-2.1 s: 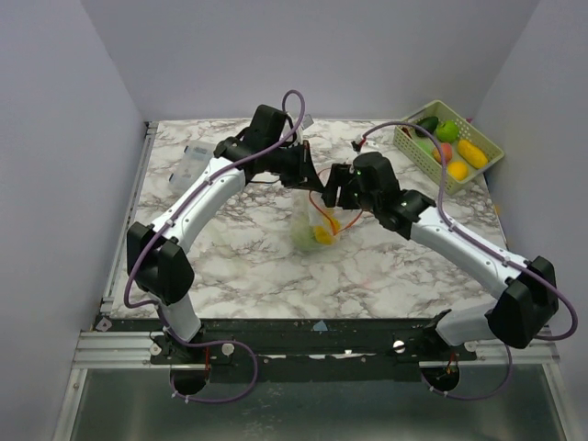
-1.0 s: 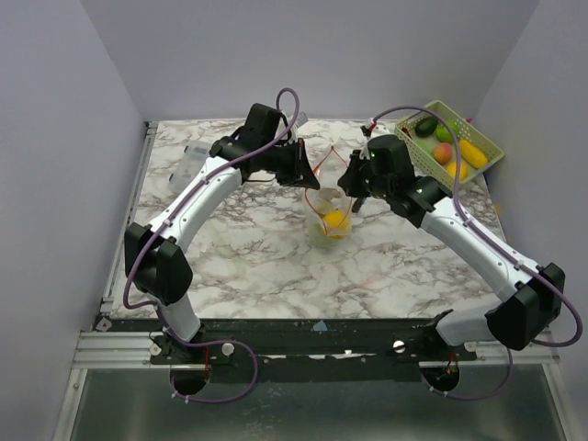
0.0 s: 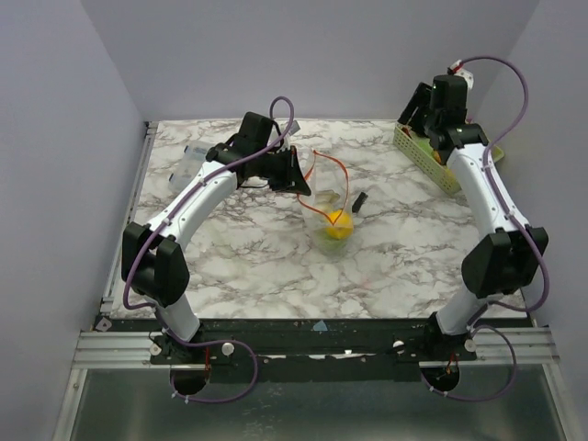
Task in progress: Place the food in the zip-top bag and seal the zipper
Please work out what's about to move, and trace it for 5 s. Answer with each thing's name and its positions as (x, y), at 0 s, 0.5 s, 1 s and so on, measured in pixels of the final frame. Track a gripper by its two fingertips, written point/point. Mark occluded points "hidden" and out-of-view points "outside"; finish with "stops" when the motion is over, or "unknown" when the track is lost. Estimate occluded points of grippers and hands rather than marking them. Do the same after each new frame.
long green pepper: (426, 147) (426, 147) (426, 147) (427, 152) (425, 156) (431, 140) (375, 129) (339, 149) (324, 168) (331, 196) (331, 195)
yellow lemon: hidden (457, 170) (457, 170) (455, 171) (445, 174) stops
round bright green fruit: hidden (447, 131) hidden hidden hidden (439, 142) hidden hidden (435, 143) stops
robot's right gripper: (405, 114)/(426, 124) (428, 119)/(445, 131) (415, 138)/(430, 146) (413, 152)/(431, 159) (416, 156)/(424, 159) (424, 130)/(433, 134) (372, 119)/(380, 123) (339, 133)/(347, 131) (315, 157)/(325, 153) (313, 166)/(332, 161) (333, 168)/(350, 166)

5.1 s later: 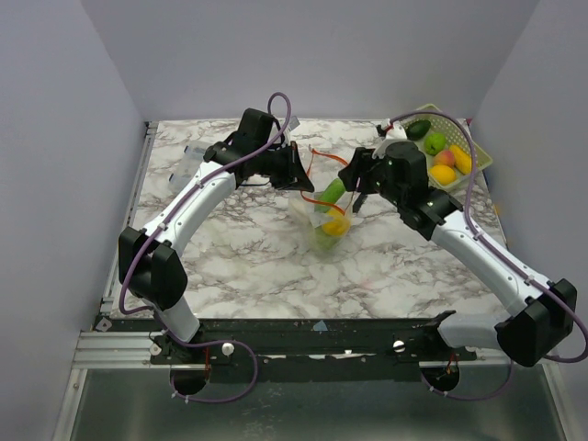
long green pepper: (331, 195) (332, 195) (325, 188) (321, 197) (318, 202) stops
robot's right gripper: (340, 172)/(356, 171) (348, 179)/(355, 179) (338, 168)/(338, 168) (327, 180)/(327, 180) (333, 168)/(333, 168) (331, 138)/(351, 138) (407, 120)/(427, 129) (434, 150)/(458, 160) (429, 166)/(454, 173) (428, 169)/(449, 176) (429, 152)/(454, 159)

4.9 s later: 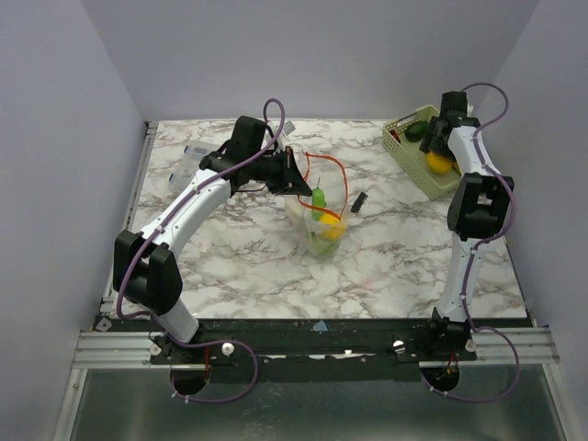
yellow lemon: (439, 162) (434, 171) (430, 177) (429, 180) (427, 179) (424, 174) (424, 175) (424, 176) (428, 159) (379, 151) (330, 169)
robot's right gripper: (429, 153)/(453, 161) (423, 165)/(448, 173) (419, 172)/(441, 182) (428, 165)/(437, 169) (421, 160)/(442, 171) (417, 165)/(431, 184) (419, 167)/(433, 186) (414, 175)/(431, 190) (421, 152)/(436, 164) (369, 142)/(386, 150) (305, 172)/(322, 167)

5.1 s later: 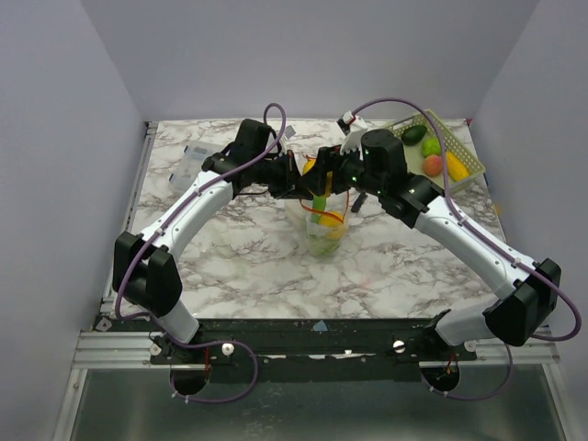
yellow lemon: (318, 175) (335, 196) (334, 196) (334, 196) (335, 196) (334, 196) stops
orange-red peach: (433, 165) (433, 165) hidden (433, 165) (433, 165) (432, 167) (432, 164) (376, 147) (322, 157) (313, 191) (315, 215)
robot's right gripper: (302, 178)/(322, 171) (315, 172)/(342, 167) (382, 131)/(408, 141) (431, 136)/(453, 150) (426, 152)/(449, 162) (422, 164)/(443, 173) (426, 165)/(439, 170) (364, 144)/(377, 148) (309, 166)/(322, 163) (308, 171)/(332, 166) (330, 163)/(357, 162)

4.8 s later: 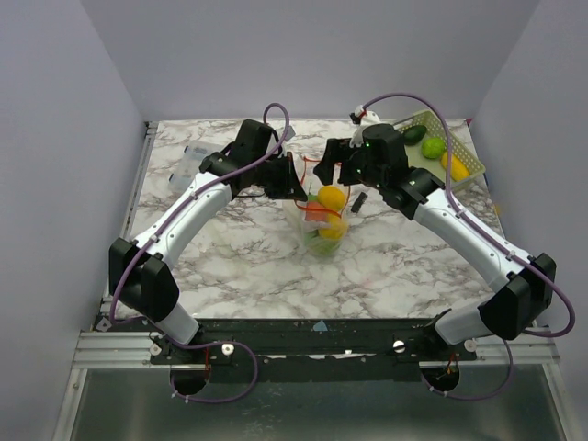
long yellow squash: (454, 166) (454, 166) hidden (454, 166) (454, 166) (451, 166) (451, 156) (436, 142) (374, 149) (324, 168) (324, 180)
robot's right gripper: (316, 169)/(341, 166) (354, 149)/(381, 152) (414, 140)/(437, 152) (430, 148)/(453, 159) (437, 152)/(465, 159) (441, 165)/(467, 167) (451, 164)/(460, 164) (438, 127)/(448, 131) (367, 132)/(373, 136) (317, 163)/(325, 164) (319, 173)/(340, 173)

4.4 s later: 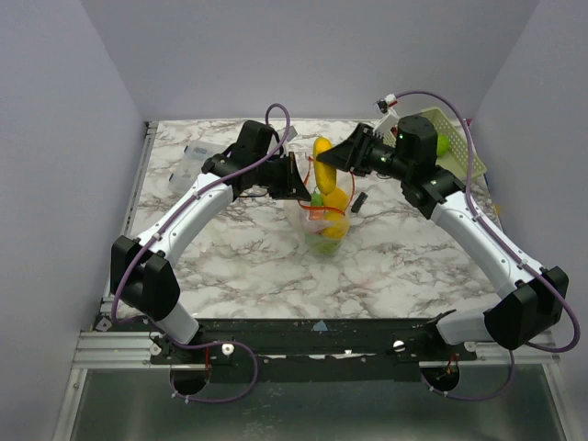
clear zip-top bag with red zipper: (323, 207) (323, 207) (323, 207) (322, 207) (318, 211) (314, 215) (314, 216) (307, 218) (295, 220) (256, 212) (280, 240)
long green pepper: (316, 209) (315, 209) (313, 209) (312, 209) (307, 212) (302, 216) (301, 217) hidden hidden (272, 201) (302, 226)
yellow lemon: (334, 200) (334, 200) (334, 200) (334, 199) (328, 205) (322, 210) (322, 211) (318, 212) (312, 212) (278, 220) (304, 245)
orange-red peach: (316, 218) (315, 218) (314, 218) (313, 218) (308, 224) (303, 229) (302, 230) (295, 230) (283, 229) (247, 203) (273, 234)
long yellow squash: (324, 165) (324, 178) (324, 190) (323, 200) (316, 203) (309, 207) (308, 207) (302, 207) (292, 207) (249, 221) (275, 249)
yellow bell pepper: (335, 226) (335, 227) (334, 227) (334, 228) (330, 234) (326, 239) (326, 240) (318, 242) (305, 243) (256, 228) (280, 261)
robot's left gripper: (311, 198)/(311, 198) (310, 198)/(310, 198) (308, 198)/(308, 198) (307, 198)/(307, 198) (302, 195)/(315, 193) (300, 163)/(318, 159) (290, 168)/(310, 162) (305, 173)/(306, 173) (295, 170)/(297, 171) (306, 187)/(307, 188) (317, 211)/(318, 212)
robot's right gripper: (320, 157)/(327, 159) (317, 175)/(336, 176) (335, 160)/(351, 158) (338, 182)/(338, 182) (325, 195)/(325, 195) (322, 198)/(322, 198) (322, 198)/(322, 198) (317, 203)/(317, 203) (315, 195)/(333, 190) (311, 209)/(326, 196) (328, 223)/(335, 207)

